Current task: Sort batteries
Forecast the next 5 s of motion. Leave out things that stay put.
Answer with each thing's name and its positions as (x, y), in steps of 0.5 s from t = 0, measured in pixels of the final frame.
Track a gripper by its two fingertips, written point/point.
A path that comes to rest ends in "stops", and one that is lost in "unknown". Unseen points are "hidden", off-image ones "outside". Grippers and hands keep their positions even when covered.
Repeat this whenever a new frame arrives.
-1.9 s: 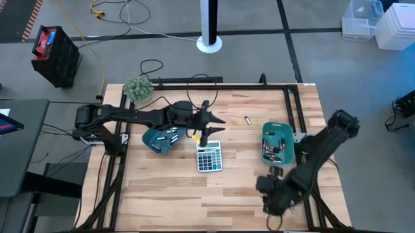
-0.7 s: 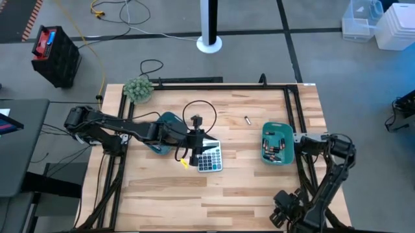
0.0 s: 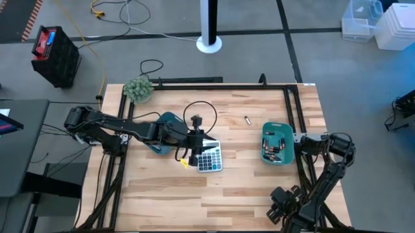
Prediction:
robot's right gripper: (274, 204)/(281, 198) (273, 204)/(274, 202) (271, 206)/(271, 205) (263, 183)/(263, 182) (267, 146)/(268, 145) (274, 143)/(279, 140) (270, 156)/(278, 149) (286, 195)/(293, 188) (287, 200)/(294, 193) (284, 200)/(291, 193) (289, 198)/(296, 192)

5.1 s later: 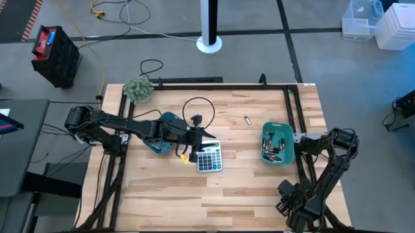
robot's left gripper: (216, 139)/(216, 145) (216, 139)/(215, 145) (216, 139)/(215, 145) (216, 139)/(215, 145) (216, 139)/(215, 145) (216, 139)/(215, 145) (216, 139)/(215, 145) (209, 137)/(208, 142) (182, 123)/(183, 129) (165, 120)/(166, 126) (166, 121)/(167, 126)
robot's right gripper: (289, 199)/(296, 192) (290, 200)/(297, 193) (291, 199)/(296, 195) (292, 198)/(294, 196) (292, 197)/(293, 196) (289, 192)/(290, 191) (279, 186)/(279, 185) (248, 171)/(248, 171) (202, 152)/(202, 151) (176, 136)/(176, 135) (163, 129)/(165, 125)

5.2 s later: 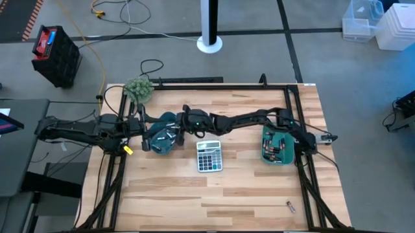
robot's left gripper: (166, 121)/(167, 126) (166, 121)/(167, 126) (172, 122)/(173, 127) (180, 116)/(182, 121) (187, 108)/(189, 113) (194, 108)/(196, 113) stops
robot's right gripper: (165, 129)/(167, 122) (190, 119)/(191, 115) (233, 170)/(234, 164) (274, 210)/(276, 203) (288, 207)/(294, 200) (288, 206)/(294, 198) (293, 211)/(298, 202) (293, 213)/(297, 202) (290, 213)/(295, 202) (290, 214)/(294, 205) (290, 210)/(291, 210)

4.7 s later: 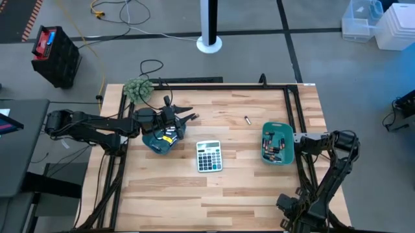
robot's left gripper: (194, 109)/(196, 114) (194, 109)/(196, 114) (194, 109)/(196, 114) (190, 112)/(191, 117) (174, 118)/(175, 123) (164, 117)/(166, 122) (163, 110)/(165, 115) (173, 102)/(176, 106) (193, 99)/(196, 104) (196, 108)/(199, 115) (195, 111)/(198, 117)
robot's right gripper: (291, 212)/(293, 208) (289, 210)/(289, 210) (277, 201)/(278, 200) (238, 171)/(238, 171) (184, 143)/(184, 142) (168, 133)/(168, 132) (170, 129)/(171, 116) (209, 110)/(213, 98) (244, 100)/(250, 88) (256, 100)/(263, 89) (257, 99)/(264, 87)

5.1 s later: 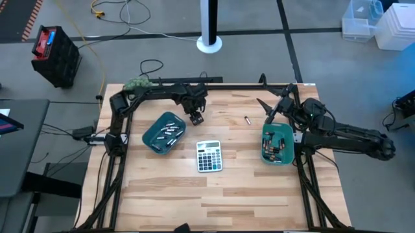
robot's left gripper: (194, 113)/(197, 119) (194, 117)/(196, 121) (195, 119)/(195, 120) (205, 117)/(205, 118) (235, 114)/(235, 115) (262, 124)/(262, 125) (270, 134)/(270, 137) (272, 125)/(271, 134) (248, 110)/(248, 112) (208, 107)/(208, 107) (191, 111)/(191, 111)
robot's right gripper: (257, 99)/(264, 87) (257, 98)/(264, 87) (257, 98)/(265, 87) (258, 97)/(265, 86) (265, 92)/(273, 80) (273, 87)/(282, 74) (273, 87)/(281, 74) (269, 88)/(277, 75) (265, 90)/(273, 78) (249, 100)/(256, 90) (245, 117)/(251, 109)

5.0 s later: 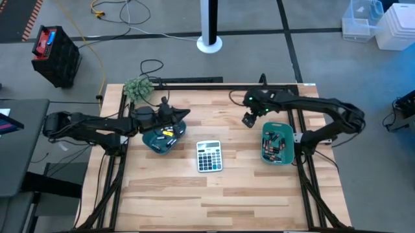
robot's left gripper: (191, 111)/(191, 111) (191, 112)/(191, 112) (191, 113)/(191, 113) (191, 113)/(191, 113) (191, 112)/(191, 113) (177, 107)/(177, 107) (169, 107)/(169, 107) (170, 108)/(170, 108) (170, 111)/(170, 111) (162, 113)/(162, 113) (161, 116)/(161, 116)
robot's right gripper: (245, 117)/(251, 109) (244, 124)/(250, 116) (245, 121)/(248, 118) (245, 119)/(245, 119) (220, 115)/(220, 115) (193, 123)/(193, 123) (168, 133)/(168, 129) (169, 128)/(170, 119) (198, 115)/(198, 114) (230, 118)/(230, 118) (249, 121)/(249, 121)

